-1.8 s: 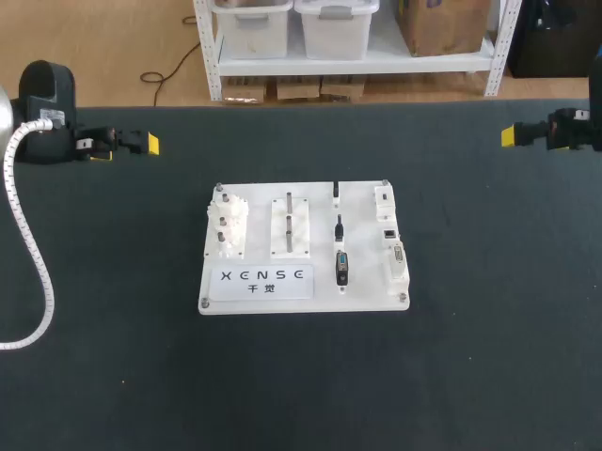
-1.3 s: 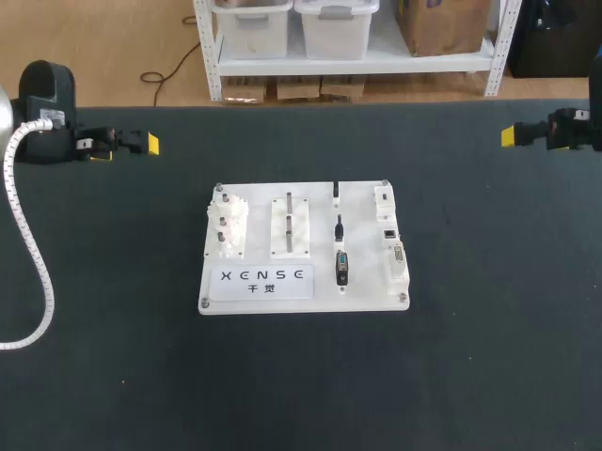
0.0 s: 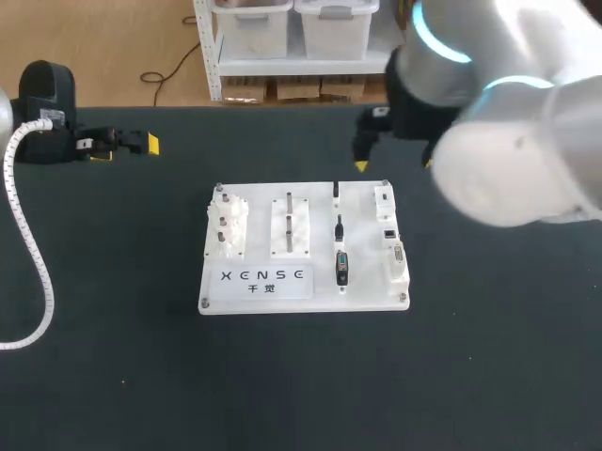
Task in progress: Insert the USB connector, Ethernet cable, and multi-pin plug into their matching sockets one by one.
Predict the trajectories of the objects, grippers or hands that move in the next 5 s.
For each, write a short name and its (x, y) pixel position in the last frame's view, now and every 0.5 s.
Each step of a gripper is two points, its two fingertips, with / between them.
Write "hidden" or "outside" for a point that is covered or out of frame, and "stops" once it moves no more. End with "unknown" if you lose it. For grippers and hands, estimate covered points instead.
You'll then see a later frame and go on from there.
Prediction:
robot's right gripper: (367, 166)/(425, 163) (340, 167)/(397, 162) (341, 168)/(398, 162) (327, 168)/(383, 166) (321, 183)/(375, 180) (328, 188)/(360, 185) (333, 199)/(354, 197) (332, 195)/(348, 193) (336, 193)/(346, 192) (336, 192)/(342, 192) (335, 187)/(340, 187)

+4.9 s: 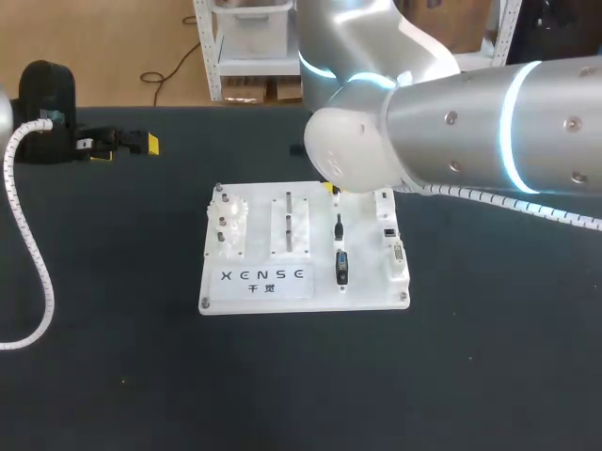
small black USB connector: (336, 187) (340, 173) (380, 177) (389, 187) (386, 187) stops
robot's right gripper: (335, 189)/(341, 188) (340, 173)/(345, 172) (380, 177)/(385, 177) (390, 188)/(395, 188) (386, 188)/(391, 188) (385, 188)/(390, 187) (386, 188)/(391, 187) (386, 189)/(391, 189) (388, 195)/(393, 195) (379, 190)/(396, 189) (347, 179)/(402, 178)

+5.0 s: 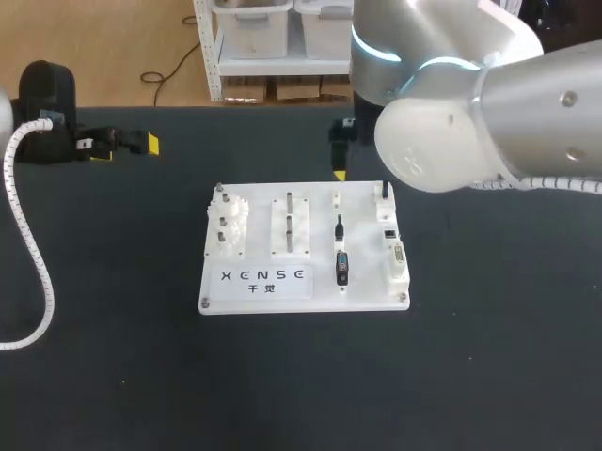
black Ethernet plug: (339, 229) (339, 229) (339, 229) (339, 229) (340, 229) (343, 221) (368, 209) (393, 214) (393, 216) (393, 219) (392, 221)
robot's right gripper: (347, 179)/(402, 178) (325, 214)/(381, 208) (325, 227)/(374, 222) (336, 235)/(357, 233) (337, 234)/(346, 233) (337, 225)/(346, 225) (369, 213)/(378, 212) (392, 221)/(401, 221) (390, 224)/(399, 224) stops

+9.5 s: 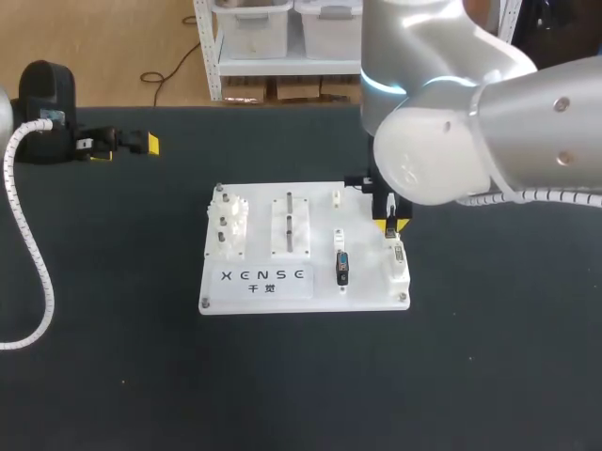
robot's right gripper: (388, 229)/(397, 229) (390, 234)/(399, 233) (387, 227)/(406, 226) (357, 208)/(414, 205) (320, 243)/(378, 234) (313, 263)/(370, 255) (315, 264)/(372, 257) (318, 264)/(376, 259) (335, 267)/(378, 264) (337, 269)/(366, 267) (341, 269)/(353, 268)

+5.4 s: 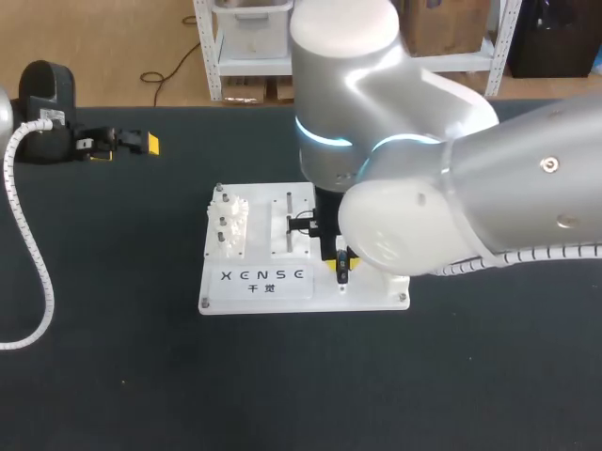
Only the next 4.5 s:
black multi-pin plug: (342, 267) (372, 251) (404, 243) stops
robot's right gripper: (340, 267)/(350, 266) (358, 250)/(369, 249) (403, 243)/(415, 243) (404, 248)/(416, 248) (401, 243)/(413, 243) stops

